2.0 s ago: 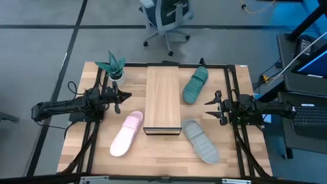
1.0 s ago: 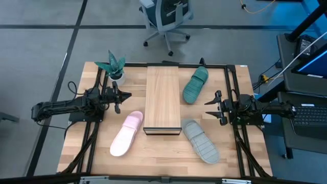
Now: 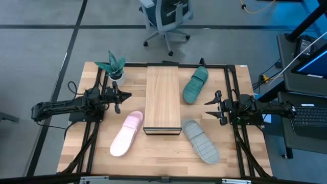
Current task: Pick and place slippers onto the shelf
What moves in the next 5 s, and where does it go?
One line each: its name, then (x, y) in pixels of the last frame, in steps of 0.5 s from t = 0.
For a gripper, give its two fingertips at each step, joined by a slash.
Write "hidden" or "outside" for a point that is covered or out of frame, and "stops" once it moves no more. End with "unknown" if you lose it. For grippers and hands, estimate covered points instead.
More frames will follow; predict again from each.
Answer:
robot's right gripper: (206, 112)/(204, 105) (206, 112)/(204, 105) (206, 112)/(204, 105) (206, 112)/(205, 105) (206, 112)/(204, 105) (206, 112)/(205, 104) (206, 108)/(205, 100) (206, 108)/(206, 100) (203, 109)/(203, 104) (203, 103)/(203, 100) (201, 105)/(202, 95)

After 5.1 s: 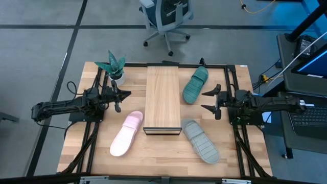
robot's right gripper: (201, 105)/(201, 94) (201, 98)/(204, 86) (196, 94)/(200, 84) (197, 89)/(202, 81) (196, 90)/(201, 82) (195, 85)/(201, 79) (197, 83)/(202, 77) (198, 82)/(203, 75) (196, 80)/(201, 73) (198, 81)/(203, 74) (198, 78)/(203, 71)

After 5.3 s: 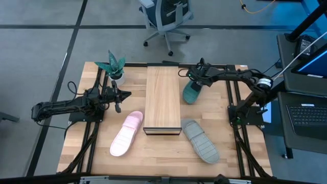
green slipper: (195, 85) (195, 85) (195, 85) (195, 85) (196, 85) (198, 83) (197, 78) (194, 78) (191, 80) (187, 81) (180, 82)
robot's right gripper: (199, 80)/(204, 73) (200, 78)/(205, 71) (200, 78)/(204, 73) (201, 77)/(202, 76) (202, 77)/(202, 77) (204, 73)/(204, 73) (203, 67)/(204, 67) (200, 65)/(201, 65) (197, 67)/(197, 66) (193, 68)/(194, 67) (185, 72)/(185, 72)

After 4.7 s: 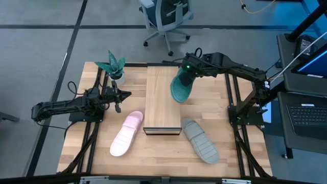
green slipper: (184, 82) (178, 82) (174, 79) (172, 76) (169, 76) (165, 77) (164, 76) (163, 78) (163, 79) stops
robot's right gripper: (190, 70)/(190, 70) (183, 71)/(183, 71) (179, 68)/(179, 68) (180, 68)/(180, 67) (178, 65)/(178, 65) (177, 66)/(177, 66) (176, 68)/(176, 68) (174, 71)/(175, 71) (172, 71)/(172, 71) (175, 74)/(175, 74) (174, 74)/(175, 74)

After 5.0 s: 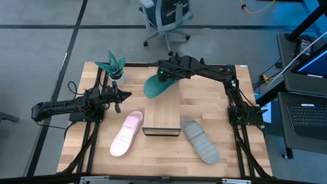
robot's left gripper: (132, 93)/(132, 94) (132, 93)/(132, 94) (132, 93)/(132, 94) (132, 94)/(132, 95) (132, 97)/(132, 97) (132, 96)/(132, 97) (131, 101)/(131, 102) (129, 99)/(128, 100) (130, 100)/(130, 101) (130, 100)/(129, 101) (139, 97)/(139, 97)
robot's right gripper: (174, 74)/(175, 74) (170, 72)/(171, 72) (166, 73)/(169, 72) (164, 73)/(170, 71) (160, 73)/(168, 71) (159, 71)/(167, 68) (151, 79)/(158, 72) (154, 76)/(160, 67) (152, 82)/(156, 72) (152, 91)/(156, 81) (172, 96)/(174, 86)

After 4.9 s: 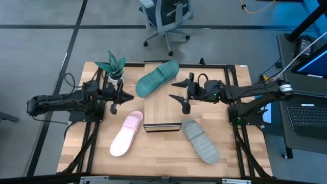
robot's left gripper: (135, 97)/(135, 98) (153, 95)/(152, 95) (161, 98)/(161, 98) (157, 95)/(157, 95) (152, 91)/(152, 91) (150, 86)/(151, 86) (149, 81)/(149, 82) (150, 83)/(150, 84) (154, 89)/(154, 89) (142, 93)/(143, 94) (137, 98)/(137, 99)
robot's right gripper: (169, 95)/(171, 85) (184, 98)/(185, 88) (190, 101)/(191, 91) (190, 102)/(191, 92) (190, 102)/(191, 93) (190, 102)/(191, 93) (190, 103)/(191, 93) (190, 103)/(191, 93) (190, 103)/(191, 93) (197, 104)/(197, 94) (204, 112)/(201, 102)

